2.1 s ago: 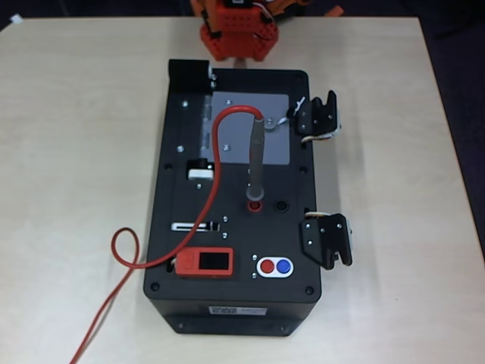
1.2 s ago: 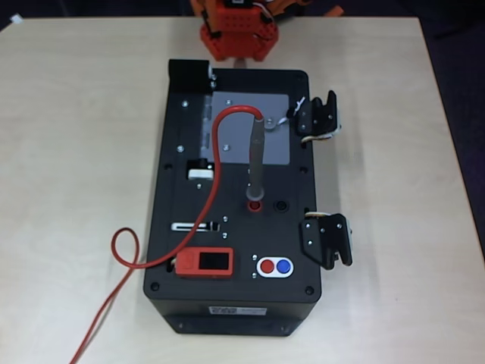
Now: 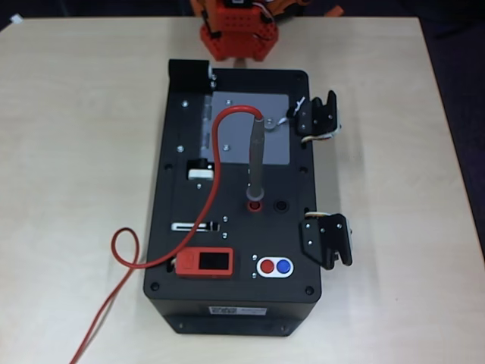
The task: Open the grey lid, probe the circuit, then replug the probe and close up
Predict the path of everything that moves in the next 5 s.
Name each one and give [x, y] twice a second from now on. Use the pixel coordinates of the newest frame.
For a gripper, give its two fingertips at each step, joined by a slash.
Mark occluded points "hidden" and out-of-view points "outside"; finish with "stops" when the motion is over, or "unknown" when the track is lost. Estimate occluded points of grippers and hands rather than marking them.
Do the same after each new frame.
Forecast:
red robot gripper: outside outside outside outside [309, 42]/[318, 44] [291, 80]/[298, 76] [277, 106]/[296, 87] [282, 124]/[298, 99] [284, 126]/[298, 103] [284, 123]/[297, 104] [281, 118]/[292, 104]

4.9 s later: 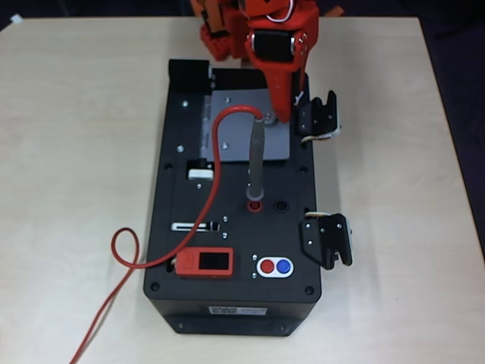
grey hinged lid: [249, 125] [242, 117] [221, 109] [194, 103] [179, 103] [183, 102] [180, 102] [175, 102] stops
red robot gripper: [285, 121]/[296, 105] [266, 106]/[276, 99] [218, 87]/[230, 84] [167, 75]/[182, 73] [118, 94]/[144, 89] [106, 112]/[145, 101] [98, 99]/[127, 92] [88, 79]/[102, 78] [171, 89]/[191, 86] [203, 114]/[233, 110] [229, 155]/[259, 152]

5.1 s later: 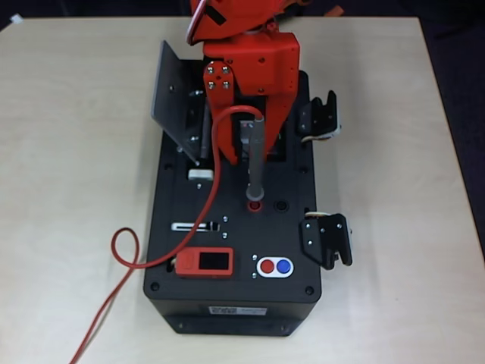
grey probe with red cable: [256, 162] [256, 162] [256, 162] [258, 163] [261, 164] [255, 146] [248, 129] [239, 101] [235, 80] [237, 64] [238, 63]
red robot gripper: [234, 164]/[263, 162] [239, 174]/[273, 172] [240, 189]/[275, 187] [241, 200]/[271, 199] [250, 203]/[270, 201] [246, 184]/[264, 183] [239, 167]/[258, 165] [230, 141]/[249, 139] [225, 119]/[243, 118] [226, 105]/[245, 103] [228, 102]/[245, 101]

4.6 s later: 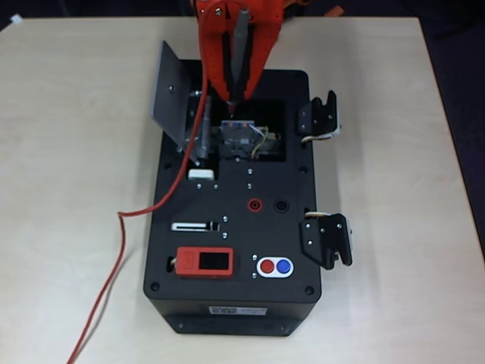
grey probe with red cable: [237, 61] [238, 64] [237, 67] [235, 69] [235, 72] [237, 76] [237, 75] [233, 76] [235, 79] [240, 81] [243, 78]
red robot gripper: [227, 102]/[245, 100] [228, 102]/[245, 101] [227, 104]/[244, 102] [225, 106]/[242, 105] [224, 108]/[241, 107] [226, 114]/[243, 113] [225, 117]/[244, 116] [212, 120]/[246, 117] [212, 121]/[247, 118] [224, 122]/[246, 121] [228, 120]/[246, 119]

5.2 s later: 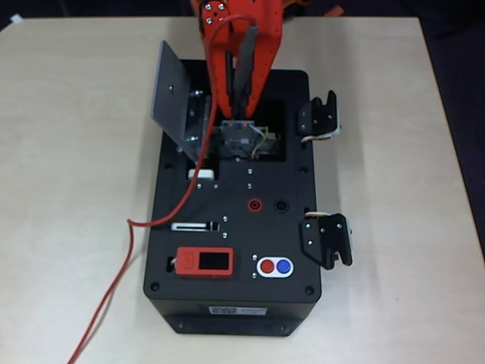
grey probe with red cable: [243, 75] [262, 73] [275, 110] [286, 135] [295, 147] [300, 151] [297, 147] [295, 144] [288, 148] stops
red robot gripper: [229, 118]/[247, 118] [247, 130]/[268, 129] [263, 169]/[283, 168] [275, 191]/[296, 189] [285, 200]/[305, 197] [292, 201]/[310, 197] [289, 199]/[308, 195] [286, 196]/[305, 193] [279, 197]/[298, 195] stops

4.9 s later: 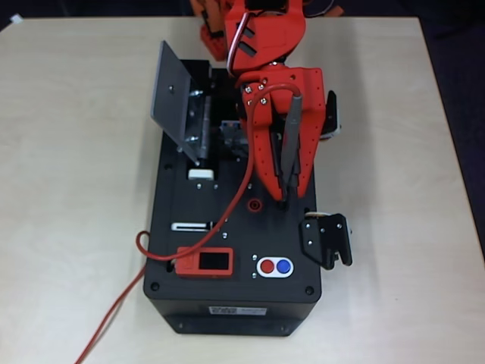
grey probe with red cable: [289, 150] [288, 151] [284, 152] [282, 155] [287, 166] [293, 164] [291, 164] [291, 164] [295, 163] [291, 164] [289, 165]
red robot gripper: [280, 200]/[299, 197] [279, 202]/[299, 198] [277, 203]/[296, 199] [275, 204]/[294, 201] [279, 213]/[297, 210] [282, 214]/[300, 211] [269, 215]/[308, 211] [268, 215]/[307, 210] [273, 210]/[301, 206] [250, 195]/[302, 190] [248, 170]/[289, 166]

